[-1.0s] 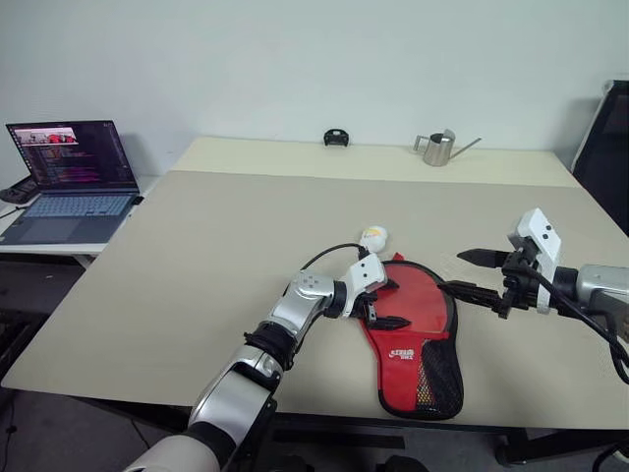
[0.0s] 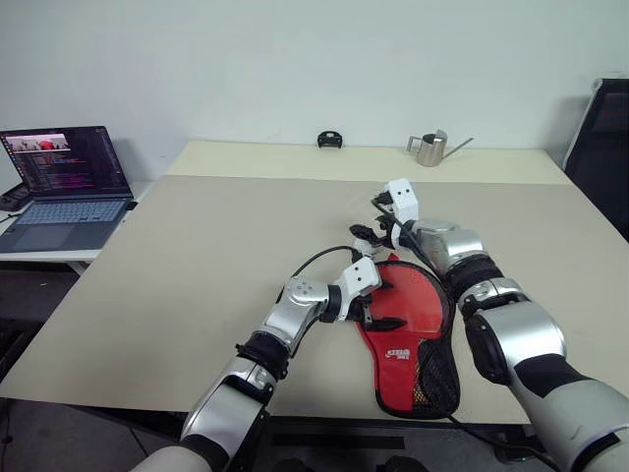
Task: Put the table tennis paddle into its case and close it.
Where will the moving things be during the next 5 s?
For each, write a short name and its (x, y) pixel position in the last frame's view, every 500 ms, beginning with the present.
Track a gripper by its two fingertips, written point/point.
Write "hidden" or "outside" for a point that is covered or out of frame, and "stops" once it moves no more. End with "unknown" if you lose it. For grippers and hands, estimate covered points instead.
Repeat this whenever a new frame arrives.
white plush zipper charm: (367, 243) (364, 243) (363, 245) (370, 246) (387, 241) (395, 240) (406, 238) (397, 237) (388, 238) (382, 239) (379, 240)
right gripper: (349, 228)/(376, 217) (346, 244)/(367, 233) (350, 256)/(366, 246) (359, 254)/(372, 251) (384, 253)/(392, 250) (393, 251)/(400, 248) (404, 247)/(413, 243) (390, 242)/(408, 234) (373, 236)/(399, 228) (365, 240)/(388, 230) (369, 246)/(385, 237)

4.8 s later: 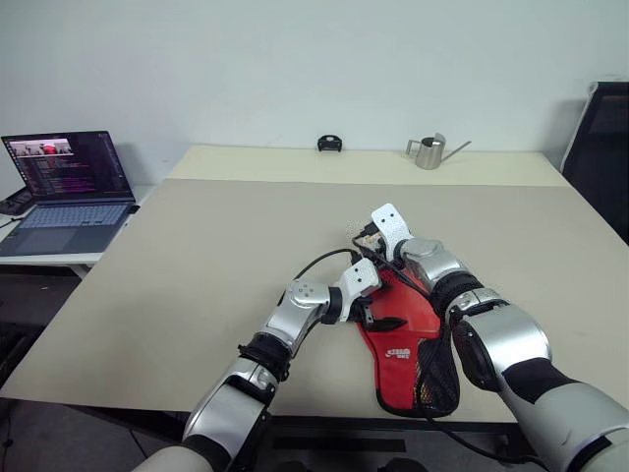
white plush zipper charm: (377, 241) (381, 239) (418, 223) (453, 233) (472, 281) (494, 325) (510, 382) (516, 441) (489, 457) (477, 458) hidden
red and black paddle case: (408, 335) (409, 335) (412, 336) (416, 338) (419, 340) (423, 342) (431, 348) stops
left gripper: (393, 286)/(407, 322) (394, 286)/(409, 322) (399, 286)/(413, 322) (402, 287)/(417, 323) (406, 289)/(420, 325) (411, 291)/(425, 328) (419, 295)/(432, 333) (421, 297)/(434, 334) (421, 297)/(434, 334) (419, 297)/(432, 334) (410, 294)/(423, 330)
right gripper: (364, 247)/(384, 236) (377, 244)/(385, 239) (414, 228)/(421, 223) (448, 237)/(455, 232) (468, 285)/(474, 278) (492, 328)/(498, 320) (510, 384)/(518, 377) (517, 447)/(526, 438) (492, 462)/(499, 453) (482, 463)/(487, 452) (481, 453)/(480, 434)

